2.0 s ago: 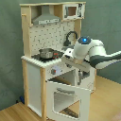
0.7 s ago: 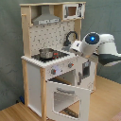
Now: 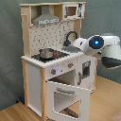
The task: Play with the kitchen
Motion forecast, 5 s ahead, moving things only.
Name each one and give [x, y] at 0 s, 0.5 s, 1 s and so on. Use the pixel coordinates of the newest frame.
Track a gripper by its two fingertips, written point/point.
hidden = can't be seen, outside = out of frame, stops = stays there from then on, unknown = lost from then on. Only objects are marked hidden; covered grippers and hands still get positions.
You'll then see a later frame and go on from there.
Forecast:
gripper: [80, 49]/[91, 54] [82, 45]/[92, 50] [83, 42]/[93, 48] [83, 40]/[94, 46] [82, 42]/[93, 46] [77, 45]/[88, 47] [73, 50]/[83, 50] [71, 52]/[81, 51] [70, 50]/[80, 48] [72, 46]/[82, 44] [76, 43]/[85, 41]

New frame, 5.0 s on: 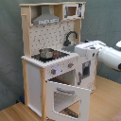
gripper: [76, 43]/[85, 41] [80, 41]/[89, 39] [84, 38]/[93, 36] [85, 32]/[94, 30] [86, 25]/[95, 24] [86, 20]/[94, 20] [85, 18]/[92, 18] [83, 18]/[90, 18] [80, 19]/[87, 18] [78, 17]/[85, 16] [75, 16]/[82, 14]

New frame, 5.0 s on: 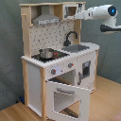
white toy microwave door: [73, 11] [73, 11] [73, 11] [73, 11] [73, 11] [73, 11] [74, 11] [75, 12] [77, 12] stops
gripper: [75, 16]/[82, 14] [72, 16]/[79, 14] [68, 16]/[75, 14] [65, 16]/[71, 14] [68, 15]/[68, 15] [68, 16]/[68, 16] [69, 16]/[69, 16] [71, 16]/[71, 16] [74, 16]/[74, 16] [73, 16]/[75, 15] [77, 11]/[81, 10]

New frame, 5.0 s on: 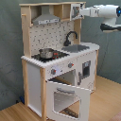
gripper: [77, 11]/[81, 10] [80, 6]/[84, 5] [79, 4]/[84, 5] [77, 2]/[82, 3] outside/[81, 1] outside outside outside outside outside outside/[79, 0]

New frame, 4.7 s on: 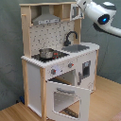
gripper: outside outside/[79, 0] outside/[78, 1] outside/[76, 1] outside/[73, 3] outside/[70, 6] outside/[68, 8] outside/[68, 9] [68, 1]/[68, 12] [67, 4]/[67, 15] [66, 10]/[66, 10]

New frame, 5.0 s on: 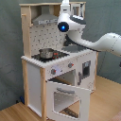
white toy microwave door: [77, 12] [77, 12] [77, 12] [78, 12] [78, 12] [79, 12] [79, 12] [80, 12] [81, 12] [83, 12] [85, 12]
gripper: [66, 10]/[66, 10] [65, 10]/[65, 10] [68, 11]/[68, 11] [71, 11]/[71, 11] [71, 10]/[71, 10] [71, 10]/[71, 10] [71, 11]/[71, 11] [72, 12]/[72, 12] [74, 11]/[74, 11] [77, 11]/[77, 11] [80, 12]/[80, 12]

